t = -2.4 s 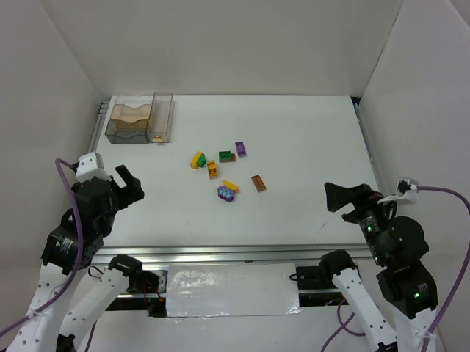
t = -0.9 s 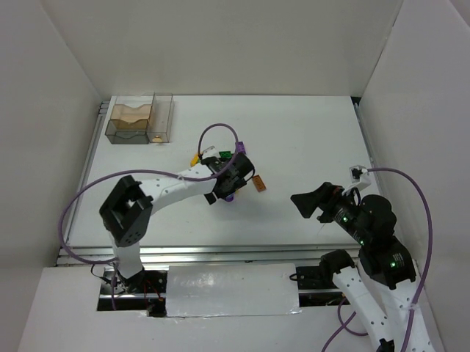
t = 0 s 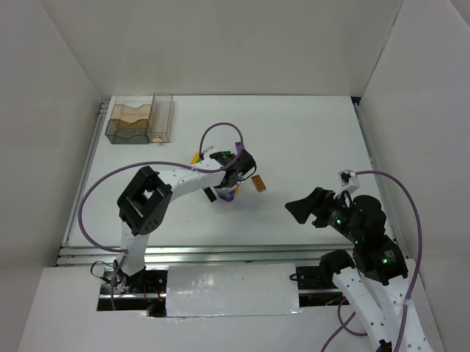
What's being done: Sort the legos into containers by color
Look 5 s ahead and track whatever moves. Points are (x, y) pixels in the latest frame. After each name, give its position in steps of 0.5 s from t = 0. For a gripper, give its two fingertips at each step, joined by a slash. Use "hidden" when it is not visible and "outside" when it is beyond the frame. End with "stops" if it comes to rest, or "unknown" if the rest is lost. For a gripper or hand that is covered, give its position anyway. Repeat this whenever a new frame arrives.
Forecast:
purple oval lego with blue print: (226, 194) (226, 194) hidden hidden (258, 221) (257, 219) (256, 209) (252, 222) (251, 226) (252, 229) (252, 232)
yellow curved lego brick: (231, 187) (231, 188) (242, 194) (258, 220) (265, 225) hidden hidden (259, 232) (259, 233) (259, 235) (260, 237)
robot's left gripper: (214, 196)/(232, 184) (217, 199)/(235, 187) (216, 200)/(232, 193) (253, 219)/(265, 233) (257, 216)/(266, 233) (257, 213)/(266, 231) (250, 203)/(264, 226) (237, 208)/(248, 232) (247, 227)/(253, 245) (249, 226)/(253, 245) (250, 225)/(253, 241)
robot's right gripper: (287, 204)/(306, 205) (286, 204)/(305, 205) (280, 206)/(297, 208) (275, 198)/(291, 202) (266, 212)/(278, 215) (255, 222)/(260, 223) (253, 213)/(259, 213) (250, 230)/(251, 222) (250, 237)/(249, 228) (251, 240)/(249, 230) (253, 242)/(250, 233)

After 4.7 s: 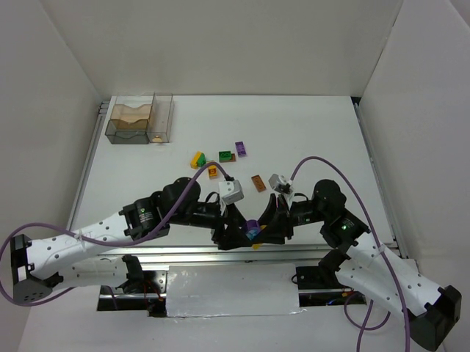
purple oval lego with blue print: (252, 230) (252, 233) (250, 230) (245, 225) (245, 223) (242, 218) (220, 187) (164, 122) hidden hidden (131, 125)
yellow curved lego brick: (259, 236) (260, 238) (260, 234) (258, 228) (257, 226) (257, 225) (259, 220) (261, 207) (265, 206) (267, 213) (267, 213)
robot's left gripper: (249, 226)/(253, 244) (251, 226)/(254, 242) (249, 225)/(252, 235) (246, 221)/(247, 231) (245, 219)/(247, 228) (245, 219)/(247, 228) (232, 198)/(234, 205) (145, 128)/(152, 122) (116, 119)/(121, 111) (122, 123)/(126, 116) (126, 127)/(129, 119)
robot's right gripper: (252, 241)/(249, 231) (253, 243)/(250, 233) (256, 249)/(249, 225) (252, 236)/(249, 217) (252, 233)/(248, 219) (252, 232)/(249, 222) (256, 227)/(254, 217) (255, 209)/(257, 203) (259, 209)/(263, 204) (261, 216)/(264, 211) (260, 216)/(264, 212)

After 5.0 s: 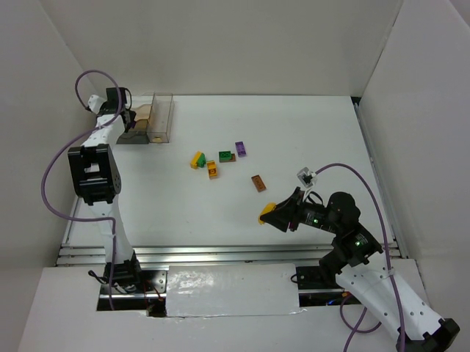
yellow curved lego brick: (267, 213) (265, 213) (258, 207) (255, 221) (254, 223) (250, 213) (236, 183) (194, 130) hidden (161, 113) (161, 121)
robot's left gripper: (125, 126)/(129, 119) (122, 132)/(130, 114) (175, 122)/(189, 112) (247, 198)/(252, 211) (256, 211)/(259, 219) (257, 212)/(259, 219) (251, 192)/(255, 199) (172, 102)/(183, 102) (138, 86)/(148, 85) (154, 105)/(162, 105) (145, 100)/(166, 96)
robot's right gripper: (260, 216)/(264, 212) (260, 217)/(264, 212) (252, 210)/(255, 205) (251, 228)/(249, 219) (249, 229)/(248, 221) (250, 230)/(248, 221) (250, 224)/(253, 203) (258, 215)/(269, 198) (259, 222)/(269, 207) (256, 225)/(265, 212) (255, 225)/(264, 212)

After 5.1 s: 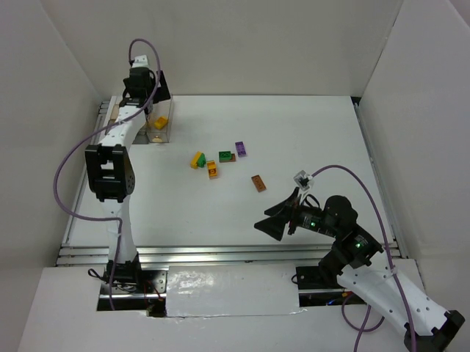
yellow oval lego with orange print: (212, 169) (212, 169) (212, 169) (213, 169) (213, 171) (219, 181) (236, 203) (237, 213) (239, 217) (239, 217) (235, 206)
small green square lego brick: hidden hidden hidden hidden hidden hidden (248, 202) (248, 211) (250, 215) (250, 216) (254, 215)
robot's left gripper: (143, 96)/(165, 91) (205, 153)/(229, 149) (200, 169)/(221, 164) (202, 167)/(218, 161) (208, 168)/(216, 165) (215, 169)/(224, 169) (236, 196)/(237, 202) (239, 206)/(237, 212) (240, 209)/(238, 216) (240, 209)/(238, 216) (240, 204)/(238, 210)
robot's right gripper: (255, 224)/(265, 212) (259, 209)/(274, 207) (261, 211)/(276, 209) (260, 213)/(274, 211) (259, 215)/(274, 213) (260, 213)/(275, 209) (256, 217)/(264, 203) (251, 220)/(254, 206) (247, 215)/(248, 207) (246, 216)/(247, 210) (253, 219)/(253, 210)

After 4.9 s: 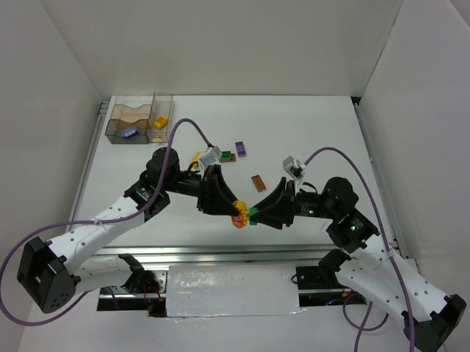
yellow oval lego with orange print: (240, 214) (198, 146) hidden hidden hidden (164, 105) stops
small green square lego brick: (253, 216) (261, 209) (267, 213) (265, 219) (260, 216) (257, 208) (262, 207) (262, 212) (261, 212) (261, 210) (261, 208)
robot's left gripper: (240, 205)/(239, 212) (212, 153)/(217, 155) (144, 106)/(153, 102) (152, 99)/(160, 97) (148, 102)/(168, 97) (162, 74)/(183, 67) (239, 194)/(245, 207) (255, 208)/(257, 225) (261, 211)/(263, 221) stops
robot's right gripper: (251, 217)/(252, 209) (260, 206)/(263, 198) (262, 212)/(265, 205) (261, 219)/(263, 213) (257, 217)/(260, 212) (254, 206)/(257, 202) (259, 205)/(259, 198) (261, 213)/(259, 205) (258, 214)/(256, 206) (258, 212)/(257, 204) (258, 209)/(257, 201)

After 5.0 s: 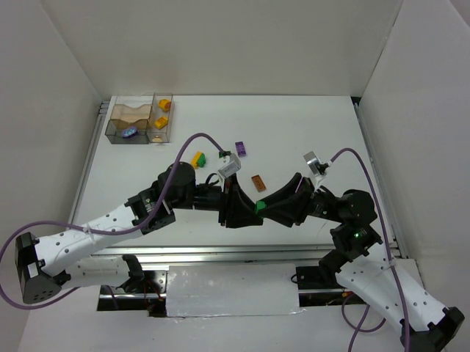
small green square lego brick: (261, 208) (261, 207) (230, 166) hidden hidden hidden (134, 119) stops
robot's left gripper: (262, 213)/(264, 222) (262, 210)/(264, 219) (229, 169)/(236, 174) (138, 103)/(148, 99) (123, 109)/(130, 103) (126, 114)/(133, 108) (124, 121)/(134, 111) (122, 113)/(138, 98) (192, 142)/(214, 143) (190, 158)/(210, 162) (188, 160)/(207, 163)
robot's right gripper: (258, 209)/(257, 201) (260, 216)/(257, 195) (264, 196)/(272, 184) (264, 196)/(276, 187) (258, 205)/(271, 197) (253, 206)/(267, 200) (253, 206)/(267, 200) (252, 206)/(266, 199) (257, 207)/(270, 199) (258, 211)/(271, 203) (257, 213)/(269, 205)

